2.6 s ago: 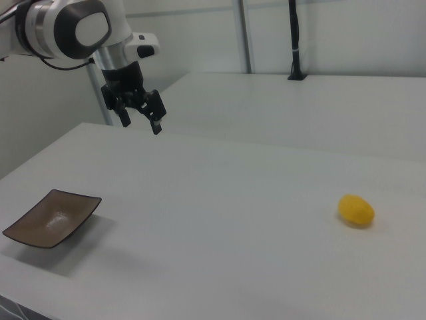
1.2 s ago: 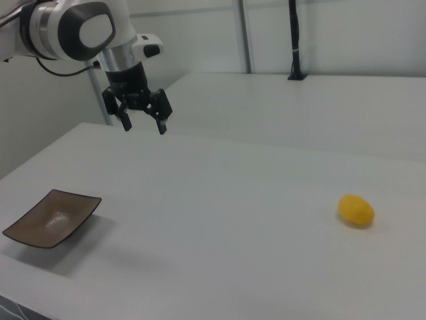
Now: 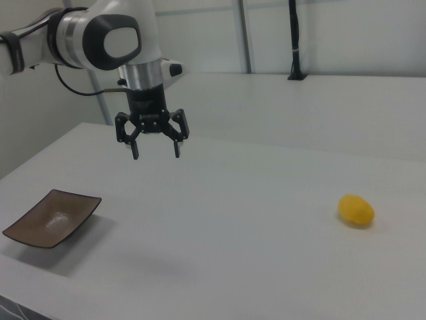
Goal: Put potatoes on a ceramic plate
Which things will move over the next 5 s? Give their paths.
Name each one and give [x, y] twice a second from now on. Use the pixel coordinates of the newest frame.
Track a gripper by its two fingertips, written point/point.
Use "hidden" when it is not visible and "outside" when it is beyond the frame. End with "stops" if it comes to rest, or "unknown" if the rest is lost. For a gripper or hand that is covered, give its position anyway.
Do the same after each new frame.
yellow potato: [356, 210] [356, 210] [356, 210] [356, 210] [356, 210] [356, 210] [357, 211] [357, 213] [351, 196] [342, 178] [261, 170]
gripper: [178, 156]/[140, 159] [239, 143]/[201, 151] [296, 132]/[263, 146] [334, 156]/[302, 171] [357, 176]/[325, 191] [366, 194]/[334, 209] [368, 200]/[338, 214] [367, 204]/[346, 216] [369, 193]/[348, 206] [353, 169]/[328, 181] [275, 154]/[247, 159]

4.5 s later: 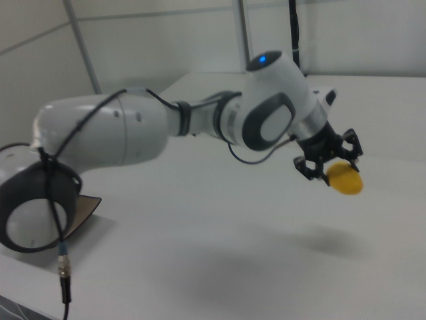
yellow potato: [344, 179] [263, 170] [188, 163] [133, 159] [77, 158] [49, 174] [41, 201] [45, 208] [50, 215] [52, 218] [53, 217]
gripper: [353, 169]/[329, 181] [276, 154]/[249, 159] [201, 164]/[175, 163] [147, 162]/[125, 158] [92, 158]/[74, 150] [52, 174]/[35, 167] [54, 203]/[39, 196] [65, 218]/[51, 211] [67, 220]/[53, 213] [71, 207]/[53, 196] [91, 165]/[75, 153]

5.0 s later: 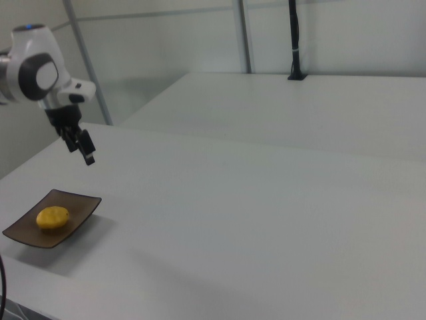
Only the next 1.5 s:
gripper: [91, 164]/[75, 152] [125, 142]/[109, 128] [154, 137]/[126, 130] [170, 138]/[141, 131]

